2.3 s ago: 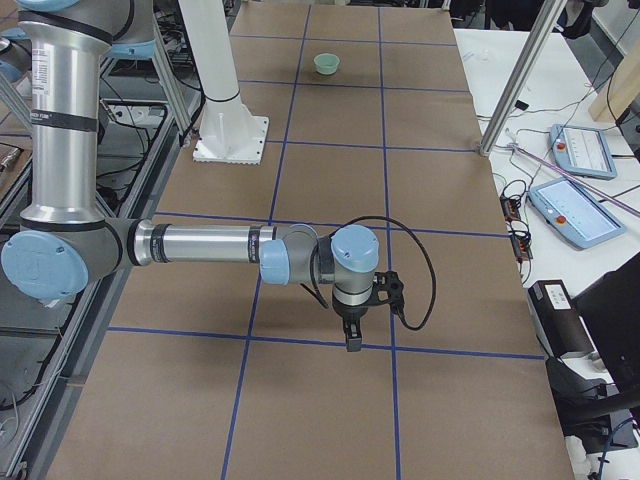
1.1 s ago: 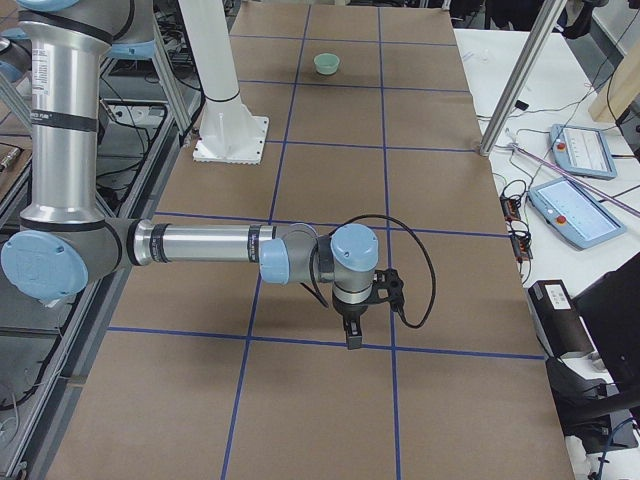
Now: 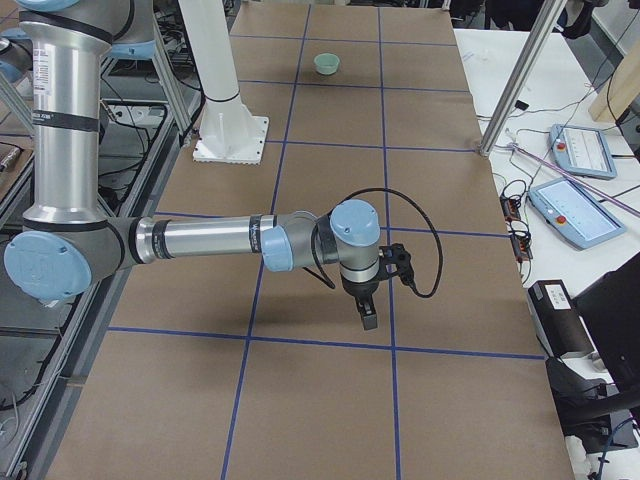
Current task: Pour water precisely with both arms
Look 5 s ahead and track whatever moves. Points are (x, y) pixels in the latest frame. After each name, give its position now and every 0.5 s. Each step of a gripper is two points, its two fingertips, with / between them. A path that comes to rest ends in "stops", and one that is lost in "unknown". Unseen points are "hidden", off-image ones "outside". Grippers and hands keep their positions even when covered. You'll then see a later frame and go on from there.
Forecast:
pale green bowl: (326, 63) (326, 63) (326, 63) (326, 63) (326, 63) (326, 63) (326, 64) (325, 65) (332, 81) (344, 105) (354, 128)
robot's left gripper: outside outside (365, 13)/(359, 18) (352, 40)/(347, 46) (340, 44)/(334, 50) (334, 49)/(328, 56) (332, 55)/(329, 58) (331, 58)/(331, 58) (340, 67)/(340, 67) (353, 86)/(353, 86) (358, 119)/(358, 119)

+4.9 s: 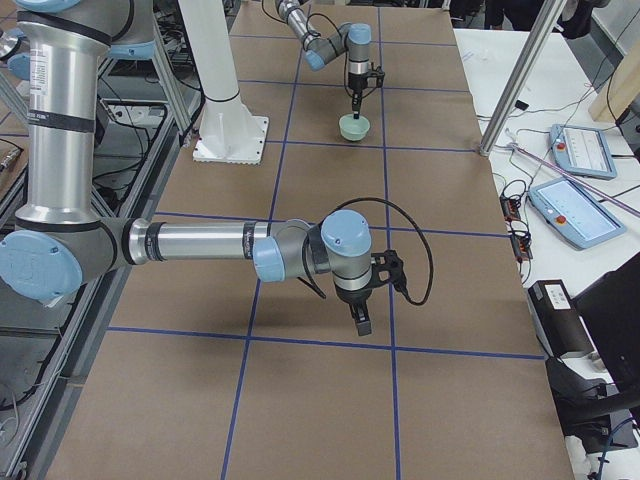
robot's left gripper: (357, 117)/(357, 117) (357, 127)/(357, 127) (360, 123)/(357, 129) (373, 90)/(368, 100) (385, 38)/(377, 49) outside/(375, 9) outside stops
robot's right gripper: (354, 296)/(363, 329) (354, 296)/(363, 329) (354, 295)/(364, 328) (358, 285)/(365, 318) (363, 262)/(365, 295) (355, 226)/(351, 257) (347, 198)/(340, 224) (338, 202)/(329, 223) (336, 221)/(326, 241) (339, 230)/(330, 250) (342, 237)/(333, 256)

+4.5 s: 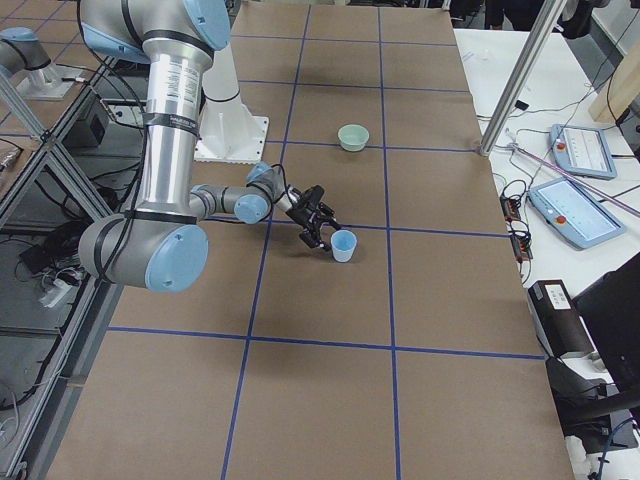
light blue cup: (343, 245) (343, 245) (343, 245) (344, 245) (347, 245) (352, 241) (361, 219) (370, 197) (362, 178) (355, 162) (353, 156)
robot's right gripper: (340, 230)/(330, 250) (342, 237)/(333, 256) (345, 240)/(336, 259) (350, 242)/(340, 262) (355, 246)/(346, 263) (363, 244)/(355, 259) (376, 224)/(370, 238) (376, 199)/(376, 212) (361, 179)/(369, 190) (350, 162)/(364, 168) (347, 157)/(362, 164)

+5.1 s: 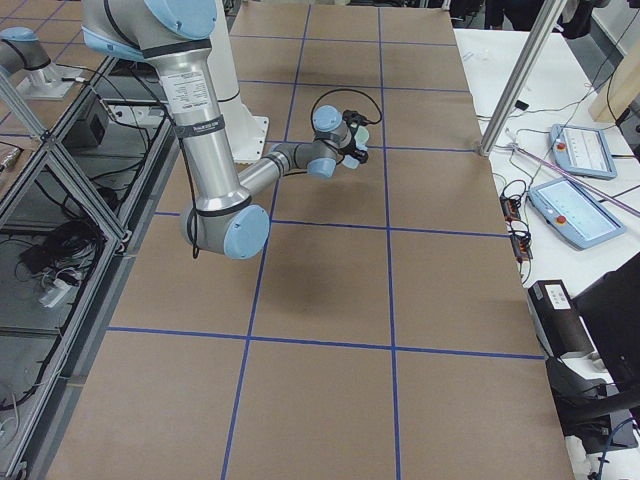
light blue cup: (353, 155) (351, 147) (349, 140) (347, 133) (345, 128) (341, 126) (338, 125) (336, 122) (336, 119) (338, 117) (344, 115)
robot's right gripper: (348, 156)/(362, 162) (349, 148)/(363, 155) (348, 137)/(361, 145) (345, 130)/(356, 138) (341, 127)/(352, 134) (338, 126)/(349, 133) (335, 128)/(346, 134) (331, 129)/(341, 134) (330, 125)/(340, 129) (330, 123)/(340, 126) (333, 119)/(344, 122)

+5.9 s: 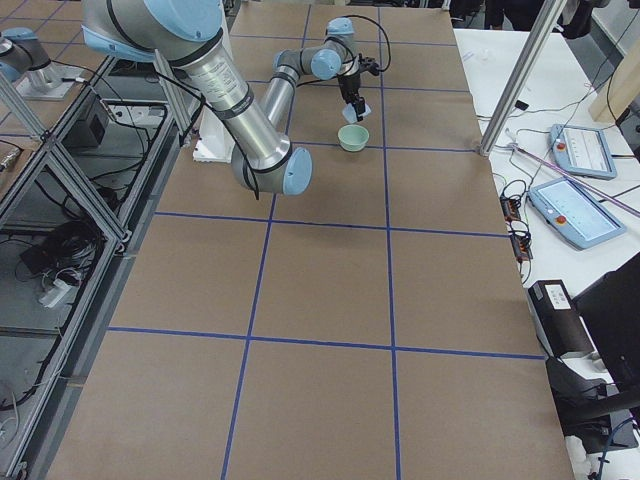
light blue cup: (356, 111) (362, 111) (366, 123) (365, 161) (363, 198) (360, 222) (358, 246) (357, 265) (360, 267) (355, 265) (354, 264)
robot's right gripper: (351, 113)/(359, 121) (359, 111)/(365, 121) (368, 127)/(372, 139) (371, 160)/(371, 174) (370, 199)/(367, 213) (366, 232)/(362, 246) (364, 261)/(360, 277) (366, 261)/(359, 281) (374, 260)/(367, 282) (380, 249)/(373, 271) (389, 245)/(385, 268)

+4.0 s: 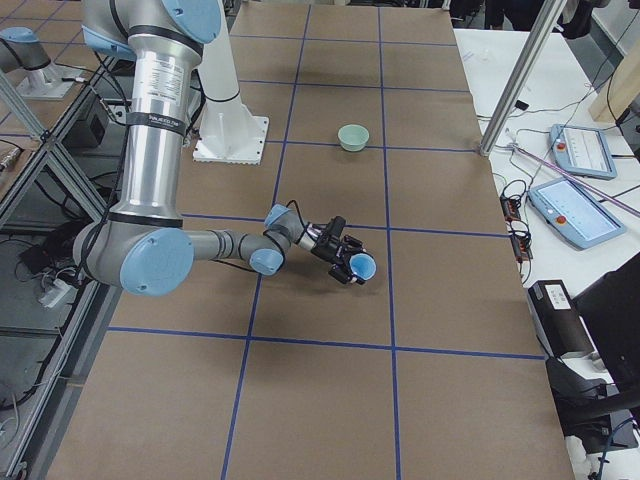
robot's left gripper: outside outside outside outside outside (389, 17)/(390, 24) (386, 49)/(383, 57) (368, 82)/(368, 92) (358, 106)/(359, 117) (353, 118)/(355, 129) (352, 127)/(353, 130)
robot's right gripper: (374, 261)/(366, 283) (379, 250)/(373, 272) (388, 244)/(384, 267) (388, 259)/(390, 286) (379, 278)/(390, 310) (362, 300)/(375, 335) (351, 310)/(362, 347) (346, 328)/(353, 366) stops

